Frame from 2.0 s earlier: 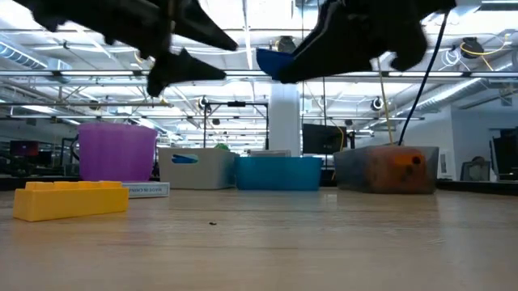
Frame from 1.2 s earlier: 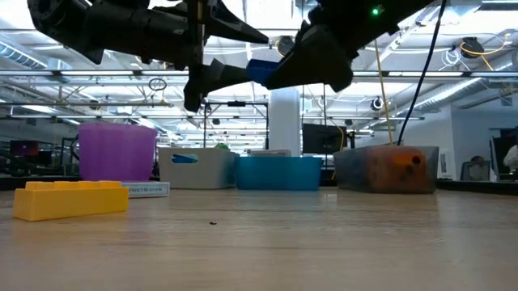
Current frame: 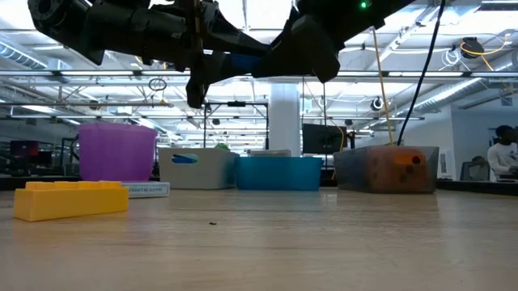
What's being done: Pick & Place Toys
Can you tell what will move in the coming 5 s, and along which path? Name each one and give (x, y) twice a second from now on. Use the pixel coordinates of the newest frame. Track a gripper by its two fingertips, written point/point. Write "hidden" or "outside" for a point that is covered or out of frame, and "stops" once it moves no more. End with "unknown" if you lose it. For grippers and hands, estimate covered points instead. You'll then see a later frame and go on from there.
blue toy block: (247, 63) (240, 65) (206, 114) (196, 144) (188, 159) stops
robot's left gripper: (264, 63)/(266, 50) (254, 70)/(257, 59) (211, 113)/(217, 110) (201, 142)/(209, 140) (207, 125)/(218, 119) (170, 106)/(172, 99) (133, 112)/(127, 101) (115, 112)/(111, 92) (78, 124)/(81, 112) (71, 166)/(81, 163) (77, 176)/(89, 177)
robot's right gripper: (251, 72)/(258, 61) (282, 57)/(288, 44) (306, 84)/(308, 75) (307, 102)/(309, 92) (306, 101)/(308, 91) (296, 91)/(295, 88) (283, 46)/(276, 58) (296, 55)/(284, 69) (303, 60)/(292, 77) (317, 47)/(302, 70) (330, 48)/(311, 71)

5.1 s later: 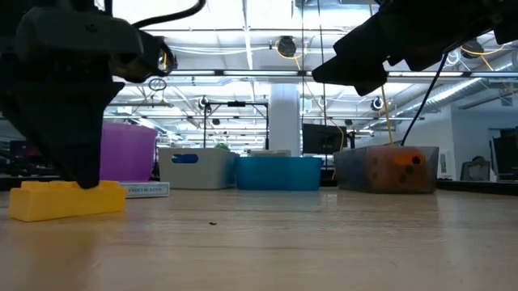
yellow toy brick: (67, 200) (82, 196) (90, 196) (101, 196) (107, 196) (103, 196) (94, 197) (72, 200) (64, 200) stops
robot's left gripper: (74, 185)/(85, 187) (72, 197)/(80, 201) (82, 198)/(85, 202) (95, 193)/(98, 198) (112, 176)/(116, 179) (127, 174)/(131, 176) (100, 178)/(110, 183) (91, 166)/(102, 165) (82, 148)/(88, 136) (91, 150)/(99, 144) (82, 178)/(84, 184)

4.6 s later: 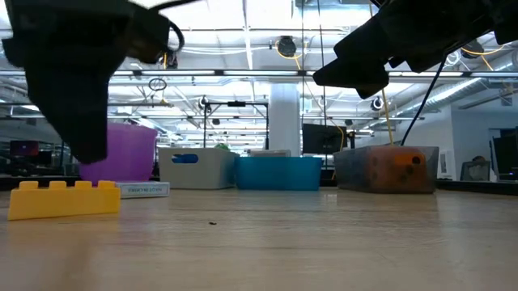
yellow toy brick: (64, 200) (64, 200) (83, 193) (107, 184) (155, 132) (195, 105) (196, 131) (199, 143) (201, 150) stops
robot's left gripper: (89, 160)/(97, 158) (81, 178)/(84, 184) (74, 202)/(73, 217) (85, 206)/(85, 214) (168, 125)/(175, 124) (206, 107)/(216, 104) (198, 136)/(209, 137) (199, 133)/(216, 132) (200, 72)/(209, 61) (223, 49)/(220, 25) (220, 12)/outside
robot's right gripper: (331, 51)/(313, 76) (331, 51)/(313, 76) (331, 51)/(313, 77) (331, 51)/(313, 77) (331, 51)/(313, 76) (331, 51)/(313, 76) (328, 53)/(311, 78) (327, 63)/(311, 86) (321, 45)/(306, 72) (299, 5)/(287, 33) (280, 23)/(274, 45)

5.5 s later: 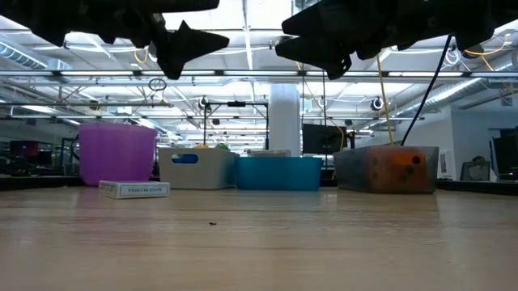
robot's left gripper: (228, 39)/(218, 0) (236, 70)/(236, 40) (234, 79)/(231, 50) (204, 104)/(180, 105) (158, 116)/(126, 126) (158, 126)/(129, 133) (163, 123)/(137, 133) (168, 122)/(134, 135) (165, 135)/(121, 148) (162, 166)/(111, 178) (158, 181)/(104, 192)
robot's right gripper: (279, 26)/(274, 47) (279, 28)/(275, 49) (280, 31)/(275, 51) (284, 46)/(279, 64) (285, 49)/(280, 67) (289, 60)/(283, 77) (289, 60)/(284, 77) (289, 60)/(283, 77) (289, 60)/(284, 77) (290, 63)/(285, 80) (292, 68)/(286, 83)

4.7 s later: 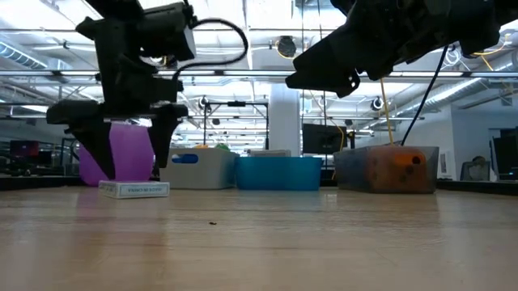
white playing card box: (134, 189) (127, 175) (131, 188) (132, 188) (133, 188) (133, 184) (169, 150) (206, 118) (218, 108) (221, 106) (218, 104)
robot's left gripper: (162, 168)/(112, 179) (157, 181)/(105, 192) (157, 179)/(109, 191) (162, 176)/(117, 190) (157, 188)/(114, 198) (151, 192)/(117, 198) (189, 146)/(168, 156) (228, 108)/(214, 122) (236, 98)/(225, 114) (241, 93)/(231, 109) (244, 90)/(233, 107)
robot's right gripper: (291, 64)/(285, 80) (293, 70)/(287, 86) (293, 70)/(287, 86) (293, 70)/(287, 86) (294, 73)/(288, 88) (294, 73)/(288, 89) (279, 34)/(277, 60) (253, 80)/(263, 102) (242, 84)/(249, 108) (224, 77)/(234, 101) (230, 91)/(233, 98)

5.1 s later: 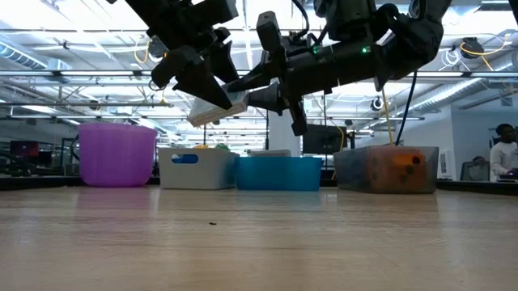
white playing card box: (218, 103) (225, 102) (257, 108) (270, 129) (282, 150) hidden hidden hidden hidden hidden hidden
robot's left gripper: (244, 89)/(232, 105) (237, 19)/(234, 30) (205, 3)/outside (218, 32)/(226, 21) (238, 49)/(246, 38) (242, 45)/(249, 29) (205, 51)/(203, 31) (128, 70)/(102, 33) outside outside outside
robot's right gripper: (230, 91)/(233, 98) (228, 89)/(231, 95) (266, 96)/(270, 99) (280, 116)/(283, 117) (284, 145)/(288, 145) (281, 145)/(291, 146) (267, 92)/(275, 105) (277, 58)/(278, 79) (287, 75)/(286, 99) (298, 83)/(294, 108) (296, 86)/(292, 109)

